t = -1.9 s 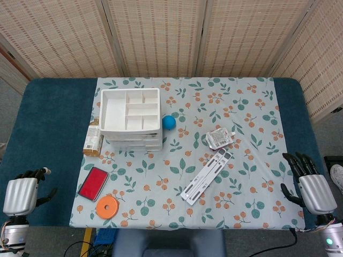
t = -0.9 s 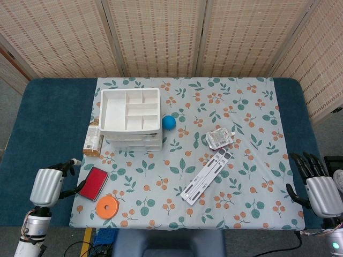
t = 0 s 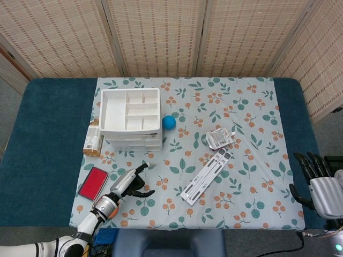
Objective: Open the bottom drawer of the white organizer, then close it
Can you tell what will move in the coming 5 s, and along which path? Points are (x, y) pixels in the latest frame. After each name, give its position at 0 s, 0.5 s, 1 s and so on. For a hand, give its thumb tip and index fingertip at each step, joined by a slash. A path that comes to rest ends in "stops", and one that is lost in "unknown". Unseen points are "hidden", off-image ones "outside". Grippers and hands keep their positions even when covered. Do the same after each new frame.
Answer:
left robot hand: (154, 191)/(150, 165) (158, 177)/(148, 160) (155, 169)/(144, 155) (152, 163)/(140, 152) (151, 159)/(139, 150) (151, 156)/(140, 149) (150, 153)/(141, 148) (149, 151)/(142, 148) (148, 151)/(142, 148) (148, 153)/(143, 149) (148, 156)/(143, 152)

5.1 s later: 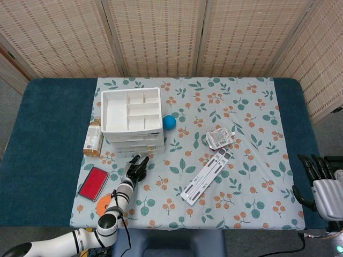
clear plastic drawer: (138, 139) (138, 140) (138, 140) (138, 140) (138, 140) (138, 140) (138, 143) (139, 151) (139, 156) (139, 158) (139, 159)
left robot hand: (148, 157)/(143, 153) (146, 160)/(140, 156) (144, 171)/(133, 158) (138, 182)/(135, 163) (137, 175)/(133, 154) (137, 170)/(132, 150) (137, 172)/(133, 155) (138, 177)/(135, 162) (137, 182)/(136, 168) (136, 185)/(138, 170) (138, 184)/(142, 166)

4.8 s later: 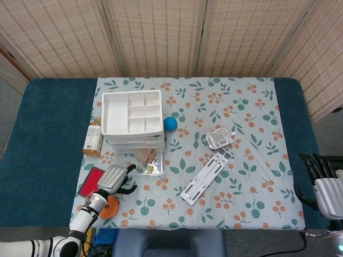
brown plush keychain: (147, 156) (147, 156) (147, 156) (147, 156) (147, 156) (146, 155) (142, 159) stops
left robot hand: (136, 186)/(140, 170) (141, 180)/(145, 161) (143, 178)/(148, 154) (142, 177)/(148, 154) (142, 176)/(148, 154) (140, 175)/(145, 154) (135, 182)/(141, 161) (136, 178)/(144, 158) (135, 171)/(144, 154) (137, 170)/(147, 156) (137, 170)/(147, 157)
right robot hand: (295, 185)/(300, 154) (297, 185)/(303, 153) (300, 186)/(305, 154) (300, 187)/(307, 155) stops

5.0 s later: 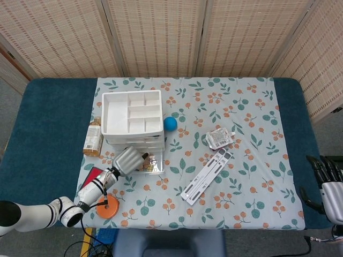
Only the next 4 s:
brown plush keychain: (141, 161) (141, 162) (141, 162) (141, 162) (141, 162) (136, 162) (119, 162) (95, 162) (84, 164)
left robot hand: (137, 170)/(147, 157) (138, 170)/(147, 158) (138, 169)/(147, 159) (139, 168)/(147, 160) (139, 168)/(146, 160) (134, 169)/(143, 157) (117, 170)/(123, 156) (95, 170)/(98, 155) (83, 168)/(85, 149)

